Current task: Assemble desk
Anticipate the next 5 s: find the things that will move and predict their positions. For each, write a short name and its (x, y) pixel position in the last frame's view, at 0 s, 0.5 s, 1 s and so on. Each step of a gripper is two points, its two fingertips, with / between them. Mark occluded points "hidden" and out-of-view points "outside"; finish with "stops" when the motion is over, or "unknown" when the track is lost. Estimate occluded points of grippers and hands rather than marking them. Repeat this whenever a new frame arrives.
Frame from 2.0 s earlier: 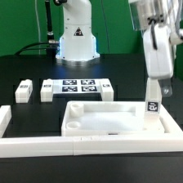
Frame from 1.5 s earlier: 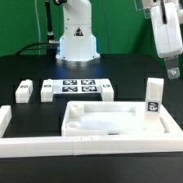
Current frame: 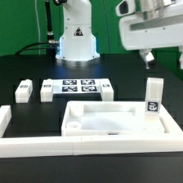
white desk leg: (107, 90) (107, 90) (107, 90) (107, 90) (107, 90) (107, 90) (107, 90) (107, 90) (106, 90) (105, 86) (102, 71)
gripper: (151, 69)/(177, 69) (132, 81)/(161, 79) (120, 86)/(146, 83) (112, 89)/(138, 87) (98, 87)/(122, 85) (97, 90)/(120, 89) (97, 93)/(120, 91) (96, 94)/(116, 93) (101, 94)/(111, 93) (100, 93)/(110, 93) (96, 73)/(107, 72)

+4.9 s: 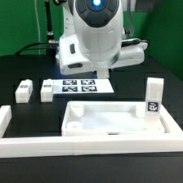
white desk leg: (102, 70) (100, 73) (94, 67) (88, 63) (82, 62) (76, 61) (68, 67) (76, 77) (81, 81) (74, 91) (73, 96)
gripper: (96, 72)/(107, 70) (94, 77)/(105, 75) (87, 58)/(99, 56) (82, 56)/(95, 54) (79, 44)/(93, 42) (65, 43)/(80, 43) (57, 47)/(72, 47) (78, 59)/(93, 59) (75, 60)/(90, 60) (66, 74)/(81, 74) (66, 79)/(81, 79)

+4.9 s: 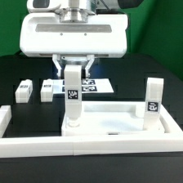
white desk leg: (153, 104) (151, 104) (150, 104) (150, 104) (150, 104) (150, 104) (150, 104) (156, 104) (157, 103) (158, 102) (158, 102)
white desk leg: (73, 96) (72, 99) (71, 102) (71, 102) (71, 102) (71, 102) (71, 102) (74, 102) (77, 103) (81, 104) (81, 104)
gripper: (65, 78)/(80, 78) (64, 87)/(79, 88) (64, 87)/(78, 88) (55, 87)/(87, 89) (58, 86)/(91, 86) (62, 88)/(95, 86) (56, 88)/(89, 86) (66, 87)/(80, 87) (75, 87)/(83, 90) (82, 88)/(84, 93) (67, 89)/(87, 94)

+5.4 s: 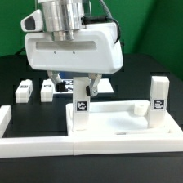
white desk leg: (81, 104) (81, 104) (80, 104) (79, 105) (80, 105) (80, 106) (80, 106) (80, 106) (77, 106) (77, 106) (80, 106)
gripper: (63, 91)/(89, 94) (65, 94)/(98, 93) (72, 94)/(86, 95) (74, 94)/(81, 97) (81, 94)/(80, 99) (77, 92)/(89, 99) (72, 95)/(97, 97) (62, 98)/(94, 95) (70, 97)/(84, 97) (72, 96)/(79, 100) (83, 96)/(79, 102)

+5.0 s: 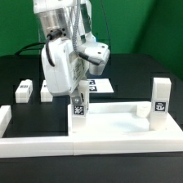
gripper: (83, 96)/(79, 102) (82, 94)/(86, 103) (78, 93)/(96, 99) (59, 96)/(90, 96) (68, 96)/(80, 97) (71, 94)/(77, 98) (78, 94)/(75, 99) (80, 94)/(75, 99) (91, 79)/(84, 90) (111, 72)/(108, 81) (116, 74)/(114, 84)

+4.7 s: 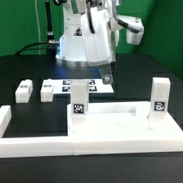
white desk top: (117, 120) (117, 120) (117, 120) (117, 120) (117, 120) (117, 120) (116, 120) (115, 120) (115, 120) (113, 119) (109, 117)
white desk leg: (159, 104) (159, 104) (159, 104) (159, 104) (159, 104) (159, 104) (158, 104) (157, 104) (156, 105) (155, 102) (151, 95)
white desk leg: (79, 106) (79, 106) (79, 106) (79, 106) (79, 106) (79, 106) (78, 106) (76, 105) (76, 105) (78, 105) (84, 106)
gripper: (111, 72)/(109, 81) (114, 81)/(113, 92) (114, 83)/(114, 95) (112, 90)/(113, 102) (108, 98)/(110, 107) (108, 105)/(110, 115) (108, 107)/(110, 113) (109, 109)/(109, 110) (109, 109)/(109, 110) (109, 109)/(109, 110) (94, 106)/(95, 107)

